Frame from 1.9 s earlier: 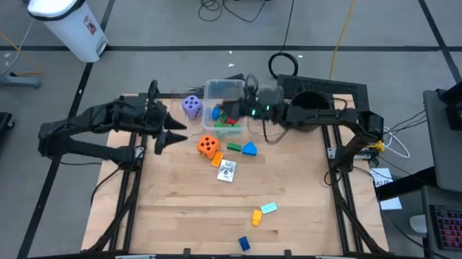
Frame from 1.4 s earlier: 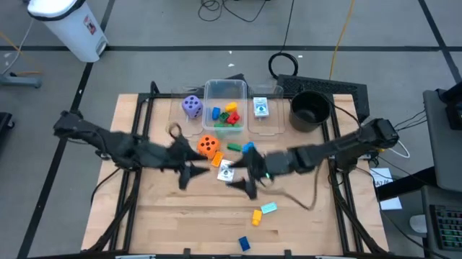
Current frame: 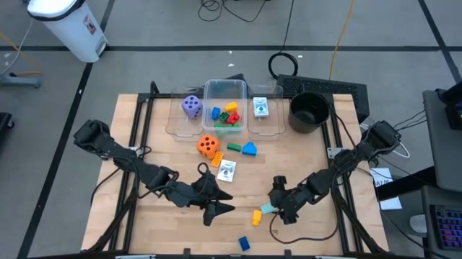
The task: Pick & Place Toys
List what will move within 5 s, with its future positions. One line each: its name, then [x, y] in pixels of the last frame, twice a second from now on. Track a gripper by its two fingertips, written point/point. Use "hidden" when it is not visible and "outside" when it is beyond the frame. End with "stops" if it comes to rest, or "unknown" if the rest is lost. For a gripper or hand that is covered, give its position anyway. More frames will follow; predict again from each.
light teal brick: [269, 208] [269, 208] [268, 208] [264, 190] [261, 172] [257, 158] [253, 159] [251, 155] [250, 153] [247, 154] [246, 155]
robot's left gripper: [233, 199]/[235, 208] [236, 192]/[238, 201] [237, 194]/[239, 203] [237, 195]/[239, 203] [242, 190]/[243, 199] [249, 166]/[250, 176] [250, 157]/[250, 167] [251, 148]/[252, 157] stops
robot's right gripper: [272, 212]/[268, 196] [271, 213]/[268, 196] [269, 214]/[266, 199] [265, 204]/[264, 198] [256, 169]/[257, 162] [256, 164]/[255, 159] [250, 163]/[248, 159] stops

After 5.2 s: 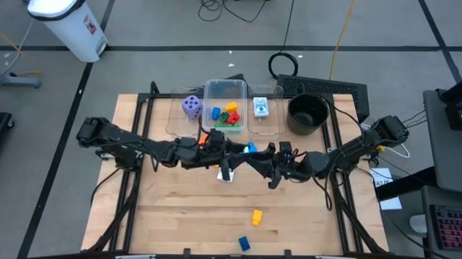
light teal brick: [246, 155] [247, 143] [246, 133] [239, 127] [232, 121] [226, 116] [229, 115] [232, 121] stops
robot's left gripper: [251, 147]/[253, 154] [254, 142]/[255, 148] [249, 121]/[251, 129] [228, 83]/[231, 89] [228, 95]/[231, 100] [231, 110]/[234, 115] [233, 109]/[236, 115] [231, 104]/[236, 112] [236, 79]/[240, 86] [237, 97]/[239, 102] [232, 136]/[235, 141]
robot's right gripper: [248, 161]/[247, 156] [248, 159]/[247, 153] [249, 142]/[248, 132] [250, 124]/[253, 116] [248, 127]/[253, 120] [255, 127]/[262, 119] [258, 129]/[264, 121] [258, 129]/[264, 122] [258, 125]/[263, 118] [258, 130]/[260, 121] [262, 144]/[259, 136]

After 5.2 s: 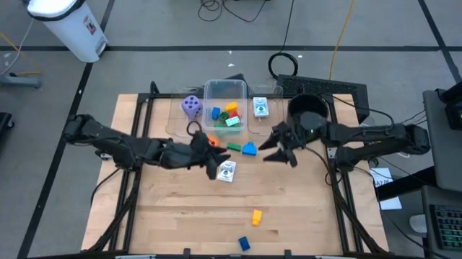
robot's left gripper: [228, 150]/[231, 155] [216, 181]/[219, 188] [213, 186]/[215, 194] [213, 185]/[215, 193] [212, 184]/[215, 191] [212, 184]/[215, 191] [212, 184]/[215, 191] [212, 184]/[215, 191] [212, 183]/[214, 191] [212, 181]/[214, 188] [212, 180]/[215, 187]
robot's right gripper: [263, 159]/[258, 149] [256, 181]/[257, 169] [246, 171]/[253, 160] [252, 160]/[261, 152] [253, 152]/[263, 145] [255, 151]/[259, 148] [255, 152]/[255, 152] [252, 160]/[252, 160] [250, 164]/[251, 162] [246, 158]/[252, 148] [242, 154]/[249, 144]

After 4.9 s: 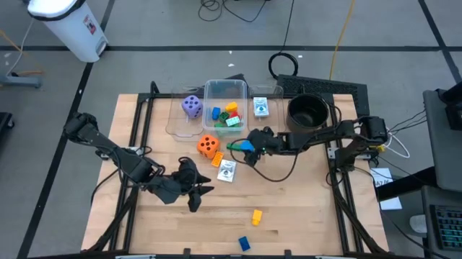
light blue stepped block: [248, 146] [247, 146] [247, 145] [246, 145] [246, 146] [243, 159] [245, 168] stops
robot's left gripper: [212, 181]/[214, 188] [213, 178]/[216, 185] [212, 178]/[215, 185] [212, 178]/[215, 185] [212, 178]/[215, 185] [212, 178]/[215, 185] [212, 178]/[215, 185] [212, 178]/[215, 185] [213, 173]/[217, 180] stops
robot's right gripper: [242, 151]/[249, 140] [241, 159]/[247, 151] [242, 172]/[246, 163] [243, 150]/[249, 145] [243, 149]/[249, 145] [243, 163]/[247, 159] [239, 179]/[241, 173] [243, 182]/[243, 177] [248, 178]/[247, 169] [249, 173]/[248, 159] [248, 174]/[248, 160]

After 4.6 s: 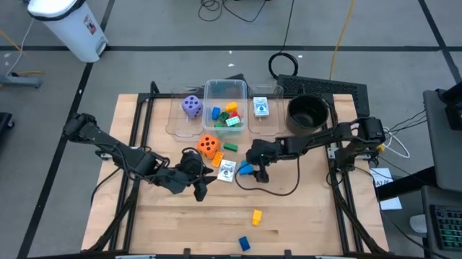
light blue stepped block: [246, 168] [245, 168] [242, 168] [240, 164] stops
robot's left gripper: [214, 171]/[217, 177] [214, 171]/[218, 178] [214, 171]/[218, 178] [214, 171]/[217, 178] [219, 160]/[223, 165] [227, 144]/[233, 148] [236, 152]/[242, 156] [238, 155]/[243, 157] stops

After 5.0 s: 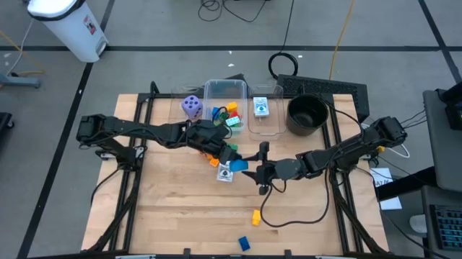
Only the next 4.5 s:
light blue stepped block: [239, 164] [239, 162] [238, 137] [230, 99] [234, 101] [235, 105] [235, 107] stops
robot's left gripper: [239, 157]/[241, 159] [239, 154]/[241, 156] [238, 129]/[240, 133] [229, 93]/[233, 96] [233, 95]/[237, 97] [230, 91]/[234, 93] [235, 96]/[239, 98] [232, 96]/[240, 98] [239, 81]/[246, 81] [218, 60]/[218, 66]
robot's right gripper: [241, 170]/[242, 159] [244, 161]/[246, 148] [254, 145]/[258, 133] [256, 132]/[259, 121] [262, 129]/[265, 119] [262, 127]/[266, 118] [264, 120]/[269, 112] [264, 120]/[268, 113] [264, 120]/[268, 113] [261, 129]/[263, 123]

